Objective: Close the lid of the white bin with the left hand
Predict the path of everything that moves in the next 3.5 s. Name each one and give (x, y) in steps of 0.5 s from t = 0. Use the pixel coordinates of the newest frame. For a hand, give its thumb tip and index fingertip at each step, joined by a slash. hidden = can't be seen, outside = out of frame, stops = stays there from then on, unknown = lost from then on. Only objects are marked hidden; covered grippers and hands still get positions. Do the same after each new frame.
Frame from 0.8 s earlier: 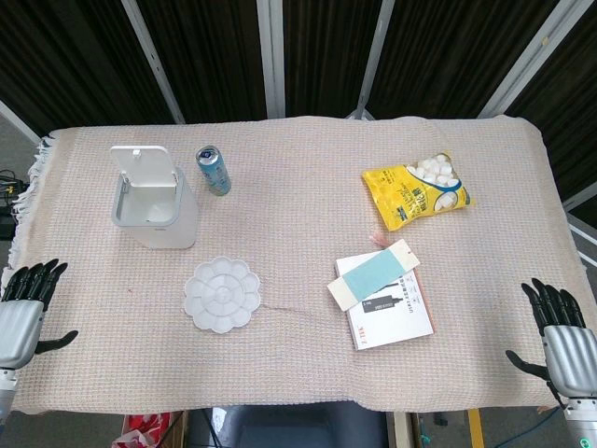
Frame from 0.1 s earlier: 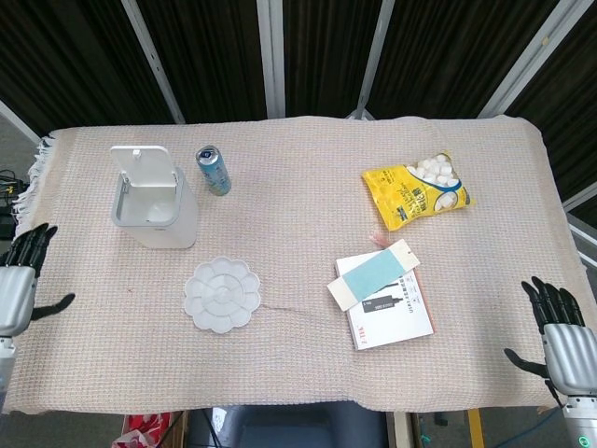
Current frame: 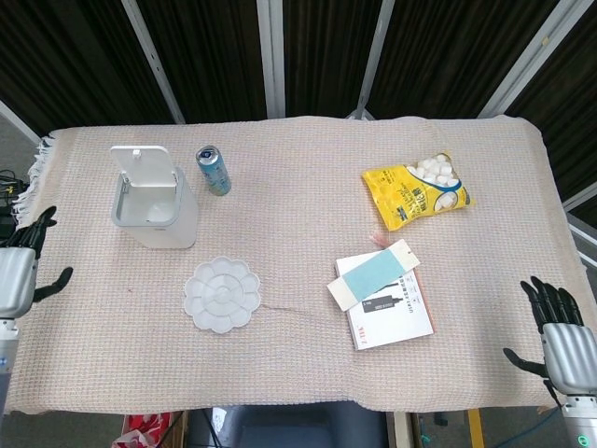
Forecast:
white bin lid: (145, 166) (145, 166) (145, 166) (146, 170) (147, 177) (148, 193) stops
left robot hand: (71, 269)/(54, 207) (86, 201)/(88, 156) (127, 167)/(132, 126) (132, 173)/(141, 150) (136, 184)/(149, 174) (134, 212)/(148, 198) (133, 219)/(147, 205) (135, 214)/(148, 195)

